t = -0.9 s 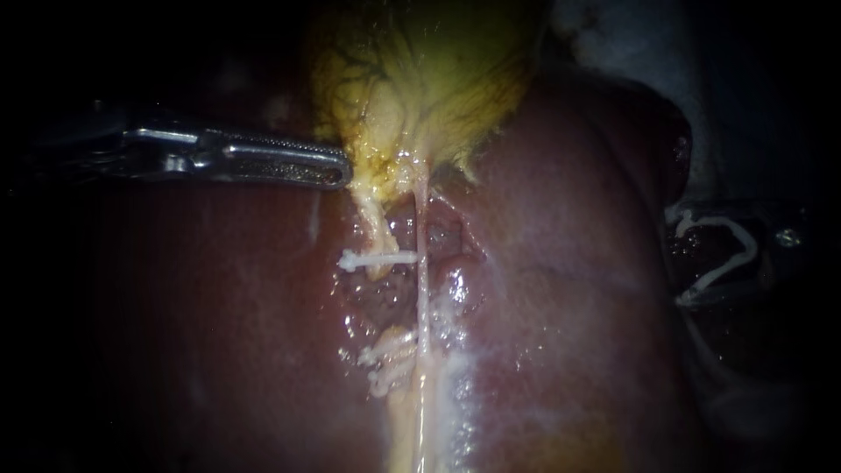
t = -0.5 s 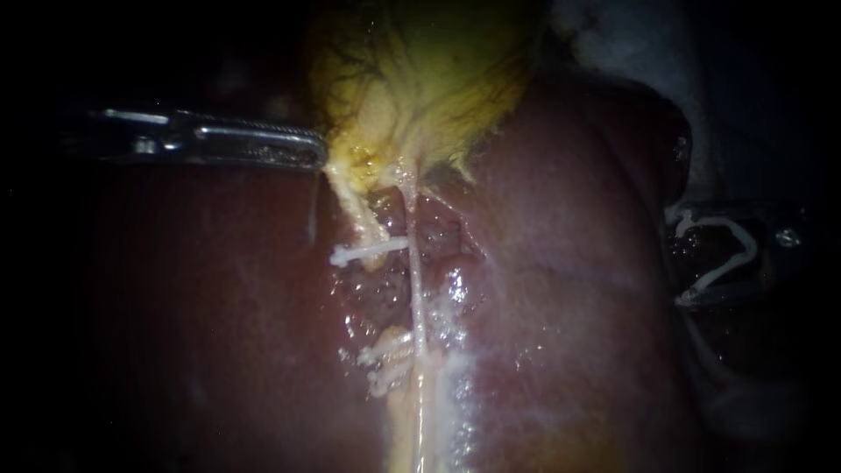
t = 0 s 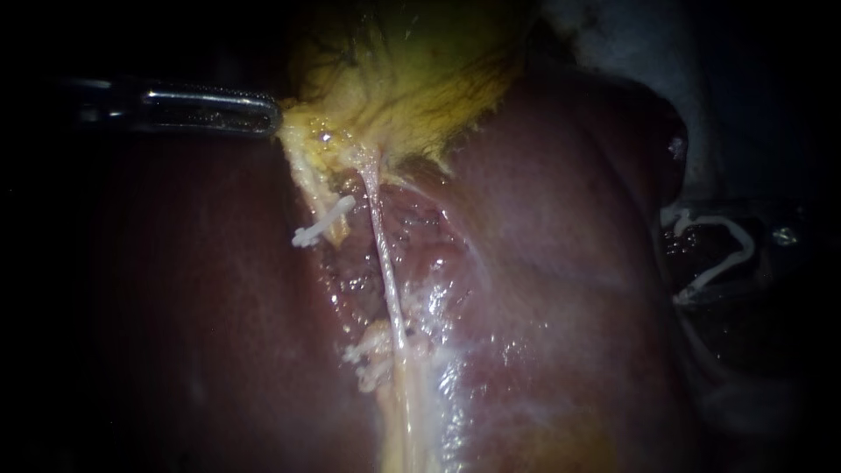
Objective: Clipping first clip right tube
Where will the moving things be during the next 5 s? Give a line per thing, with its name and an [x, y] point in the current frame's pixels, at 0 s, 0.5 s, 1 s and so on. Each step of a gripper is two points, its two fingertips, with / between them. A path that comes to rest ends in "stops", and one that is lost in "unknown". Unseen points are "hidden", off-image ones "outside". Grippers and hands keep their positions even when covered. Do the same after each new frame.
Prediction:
white surgical clip: [714, 254] [663, 266] [613, 279] [556, 296] [502, 302] [468, 296] [449, 299] [427, 304] [403, 318] [379, 348] [376, 357]
right gripper: [671, 215]/[677, 302] [619, 228]/[627, 318] [567, 240]/[577, 334] [510, 260]/[522, 353] [458, 269]/[469, 354] [428, 267]/[435, 342] [412, 274]/[419, 343] [390, 283]/[397, 348] [365, 300]/[371, 363] [336, 335]/[358, 393] [330, 353]/[357, 402]

